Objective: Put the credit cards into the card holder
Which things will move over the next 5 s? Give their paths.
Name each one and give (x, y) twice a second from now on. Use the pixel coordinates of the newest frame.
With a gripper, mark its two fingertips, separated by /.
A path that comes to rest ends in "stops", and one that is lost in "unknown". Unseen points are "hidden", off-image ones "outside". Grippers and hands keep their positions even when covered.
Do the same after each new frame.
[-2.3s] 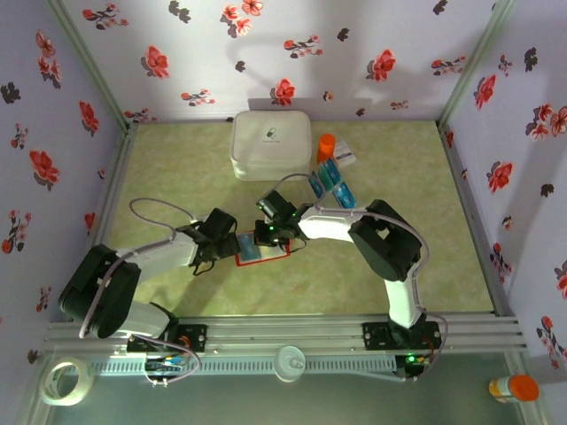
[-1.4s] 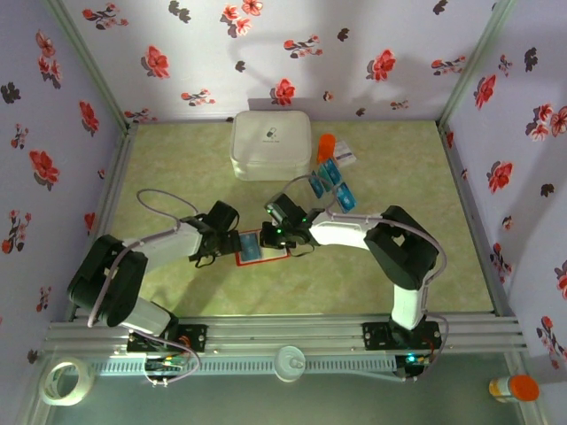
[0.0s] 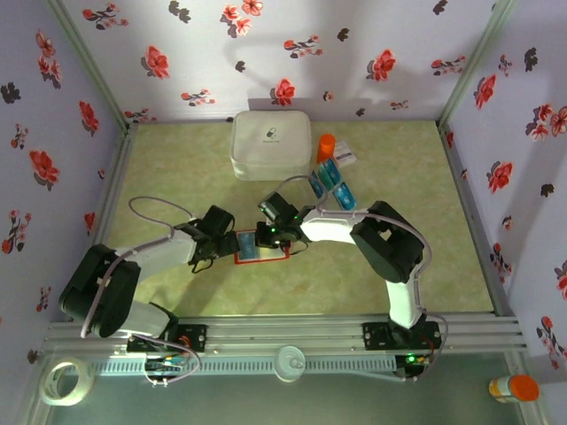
robot's left gripper: (200, 254)/(230, 244) (200, 254)/(230, 244) (201, 253)/(230, 244) (202, 244)/(232, 233) (209, 224)/(239, 215) (218, 219)/(246, 209) (220, 219)/(248, 211) (226, 221)/(253, 213) (231, 227)/(258, 220) stops
robot's right gripper: (258, 243)/(259, 243) (257, 243)/(258, 243) (256, 243)/(259, 243) (261, 228)/(270, 229) (289, 234)/(304, 235) (286, 239)/(300, 240) (284, 239)/(297, 240) (284, 238)/(296, 240) (287, 240)/(294, 241) stops

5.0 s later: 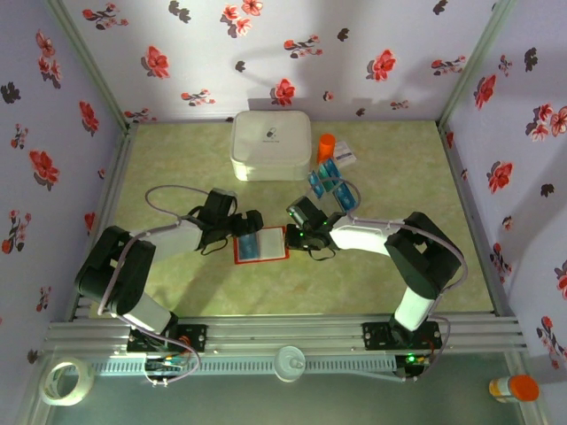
blue credit card: (248, 246) (248, 246) (252, 244) (264, 243) (269, 243) hidden hidden (269, 243) (268, 243) hidden hidden
robot's left gripper: (233, 229)/(259, 222) (235, 231)/(261, 223) (243, 228)/(266, 219) (262, 226)/(285, 218) (267, 227)/(289, 218) (269, 234)/(292, 225) (269, 234)/(293, 225) (242, 203)/(264, 190) (202, 202)/(222, 183) (206, 214)/(226, 197) (225, 232)/(252, 223)
robot's right gripper: (289, 241)/(293, 242) (288, 241)/(291, 241) (287, 242)/(290, 242) (286, 242)/(288, 242) (287, 236)/(298, 238) (302, 226)/(314, 229) (302, 227)/(313, 230) (265, 230)/(272, 231) (240, 234)/(247, 234) (269, 245)/(275, 245) (270, 245)/(276, 245)

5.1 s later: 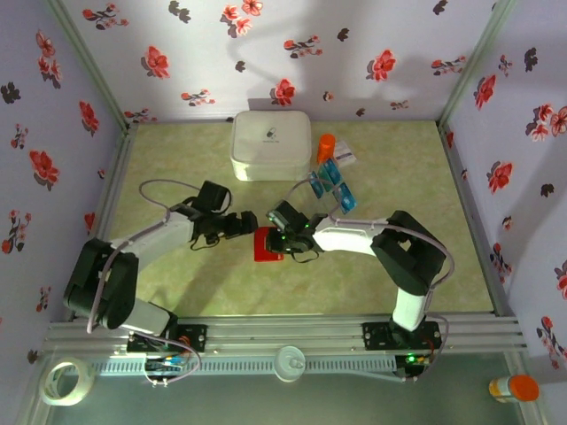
robot's left gripper: (227, 235)/(254, 227) (231, 240)/(259, 237) (229, 243)/(258, 241) stops
robot's right gripper: (270, 245)/(276, 245) (270, 245)/(276, 245) (270, 245)/(276, 245) (285, 225)/(291, 226) (286, 234)/(295, 235) (287, 236)/(291, 236) (282, 234)/(283, 234) (275, 237)/(276, 237) (272, 240)/(272, 240) stops

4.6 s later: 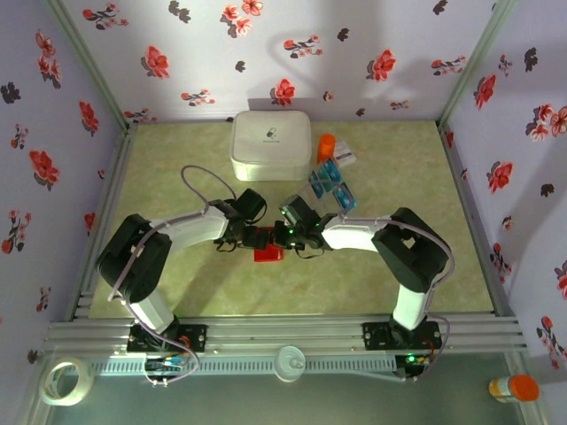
robot's left gripper: (229, 239)/(259, 243) (229, 239)/(259, 243) (229, 239)/(259, 243) (230, 239)/(260, 243) (229, 239)/(259, 243) (229, 239)/(259, 243) (221, 210)/(253, 212) (181, 189)/(217, 188) (134, 193)/(169, 184) (143, 205)/(175, 199) (151, 202)/(182, 197)
robot's right gripper: (272, 241)/(272, 241) (273, 242)/(273, 242) (275, 242)/(275, 242) (274, 241)/(274, 241) (272, 237)/(281, 241) (300, 230)/(311, 237) (328, 216)/(351, 227) (387, 185)/(420, 201) (412, 192)/(442, 208) (398, 196)/(428, 208) (387, 194)/(417, 203)

